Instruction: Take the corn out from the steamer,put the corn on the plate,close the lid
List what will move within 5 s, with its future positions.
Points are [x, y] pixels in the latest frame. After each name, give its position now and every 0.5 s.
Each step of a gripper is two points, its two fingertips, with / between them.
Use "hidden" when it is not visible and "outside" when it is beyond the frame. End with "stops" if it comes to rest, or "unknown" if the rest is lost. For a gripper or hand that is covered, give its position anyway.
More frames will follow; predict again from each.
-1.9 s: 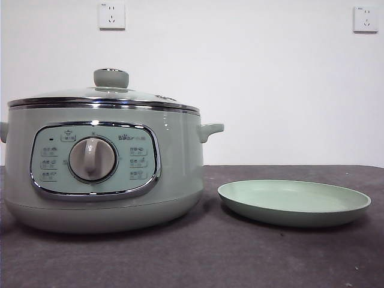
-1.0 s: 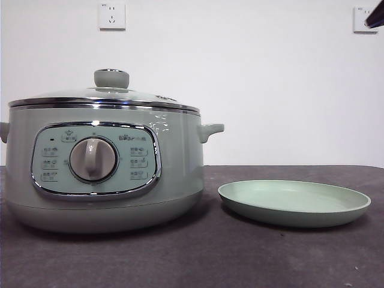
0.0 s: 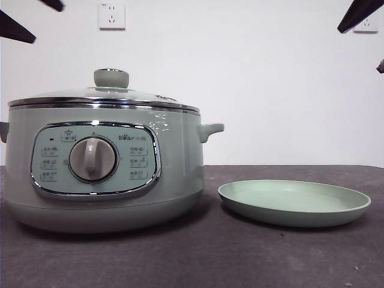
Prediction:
glass lid with knob: [105, 95] [105, 95] [105, 95] [105, 95] [90, 57] hidden hidden hidden hidden [55, 2] [56, 3]
yellow corn cob: hidden hidden hidden hidden hidden hidden hidden hidden [265, 46] [287, 106] [298, 176]
left gripper: [34, 40]/[62, 8] [79, 63]/[115, 45] [94, 83]/[128, 77] [100, 87]/[129, 83] [81, 44]/[109, 39] outside outside outside outside outside outside
right gripper: [340, 31]/[379, 71] [340, 31]/[379, 72] [340, 32]/[380, 72] [339, 31]/[379, 71] [295, 16]/[330, 60] [212, 29]/[248, 66] [125, 87]/[170, 102] [101, 146]/[136, 147] [190, 104]/[213, 96] [272, 122]/[294, 109] [282, 190]/[305, 178]

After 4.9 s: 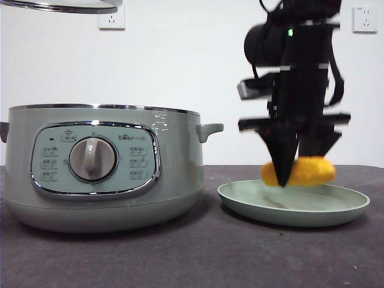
glass lid with knob: [56, 3] [56, 3] [60, 8] [79, 34] [93, 72] [105, 92] [108, 95] stops
yellow corn cob: [298, 172] [297, 191] stops
left gripper: outside outside outside [68, 18]/[97, 12] [87, 59]/[117, 56] [100, 82]/[130, 78] [103, 87]/[133, 83] [98, 85]/[136, 79] [82, 59]/[128, 48] outside outside
right gripper: [283, 187]/[305, 174] [281, 205]/[306, 191] [272, 206]/[317, 196] [275, 135]/[320, 134] [292, 71]/[339, 75] [305, 43]/[354, 50] [310, 42]/[358, 50] [310, 42]/[359, 50] [310, 41]/[358, 49] [327, 13]/[341, 18] [346, 54]/[353, 60]

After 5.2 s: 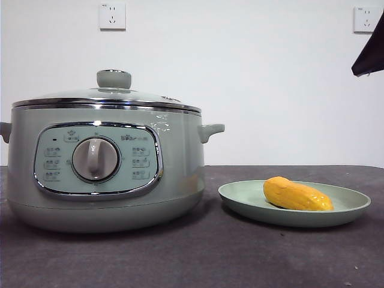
right gripper: [353, 70]/[357, 76] [354, 73]/[359, 79] [355, 73]/[359, 80] [355, 73]/[359, 80] [367, 70]/[371, 76] outside outside outside outside outside outside

